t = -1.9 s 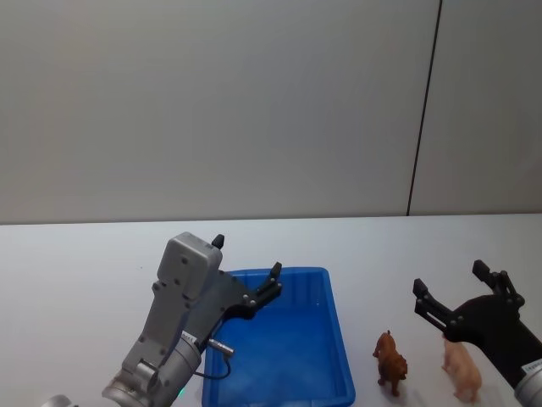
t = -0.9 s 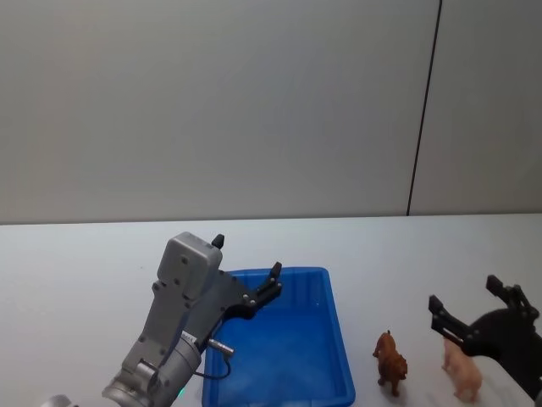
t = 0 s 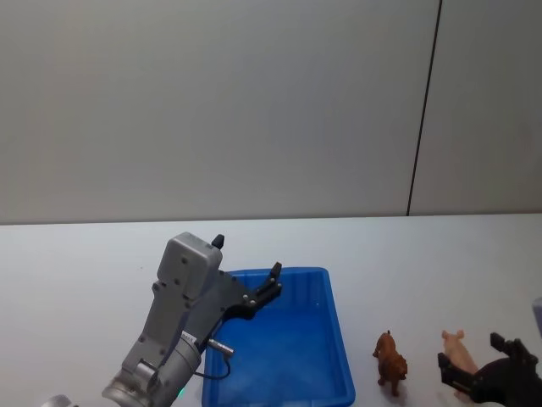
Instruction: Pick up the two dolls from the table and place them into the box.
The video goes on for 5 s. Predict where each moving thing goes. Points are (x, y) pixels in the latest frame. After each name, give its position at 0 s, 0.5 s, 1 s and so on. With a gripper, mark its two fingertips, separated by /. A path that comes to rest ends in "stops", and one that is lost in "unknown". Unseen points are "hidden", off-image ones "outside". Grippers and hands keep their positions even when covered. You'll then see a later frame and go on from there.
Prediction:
pink toy pig: (462, 366) (461, 363) (460, 359) (450, 328) (409, 288) (340, 288) (251, 365) stops
robot's right gripper: (441, 357)/(490, 338) (432, 371)/(478, 355) (441, 369)/(466, 362) (441, 338)/(460, 332) (399, 296)/(417, 288) (328, 285)/(345, 275) (269, 302)/(303, 278) (293, 304)/(335, 275) (341, 316)/(385, 289) (361, 351)/(406, 326) (367, 374)/(411, 350)

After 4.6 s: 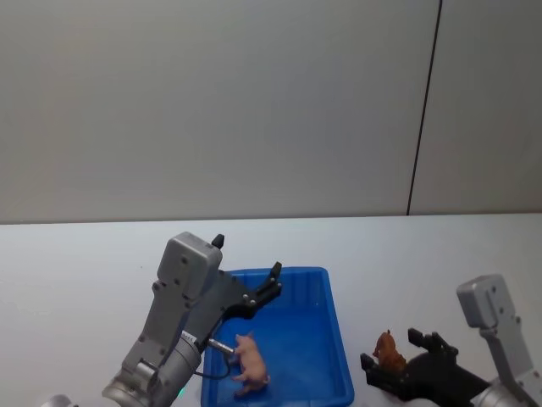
brown toy lion: (390, 362) (390, 362) (384, 348) (369, 311) (347, 297) (294, 359) (257, 381) stops
robot's left gripper: (220, 239)/(274, 266) (220, 239)/(274, 266) (220, 239)/(274, 266) (220, 239)/(274, 266) (220, 239)/(274, 266) (220, 239)/(274, 266) (220, 239)/(274, 266) (220, 239)/(274, 266) (198, 244)/(253, 271) (136, 289)/(192, 312) (113, 335)/(168, 355)
robot's right gripper: (363, 358)/(407, 333) (369, 374)/(410, 352) (377, 363)/(400, 352) (375, 332)/(395, 321) (337, 284)/(356, 272) (291, 295)/(322, 274) (298, 303)/(341, 273) (347, 310)/(391, 280) (373, 320)/(416, 288) (379, 323)/(424, 291) (381, 324)/(426, 291)

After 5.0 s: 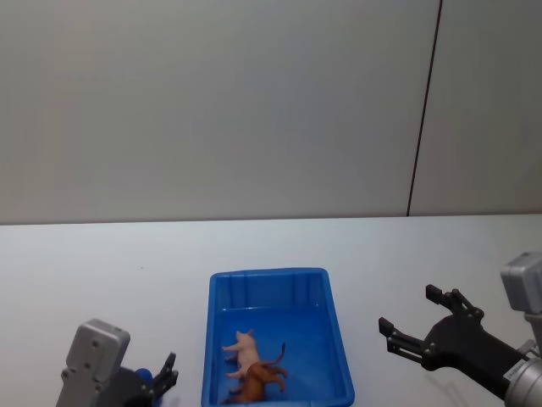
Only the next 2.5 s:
blue toy figure: (146, 391) (146, 388) (146, 385) (165, 353) (212, 369) hidden
robot's left gripper: (113, 335)/(168, 355) (118, 365)/(170, 385) (129, 380)/(165, 394) (150, 346)/(174, 357) (211, 302)/(241, 321) (261, 282)/(308, 317)

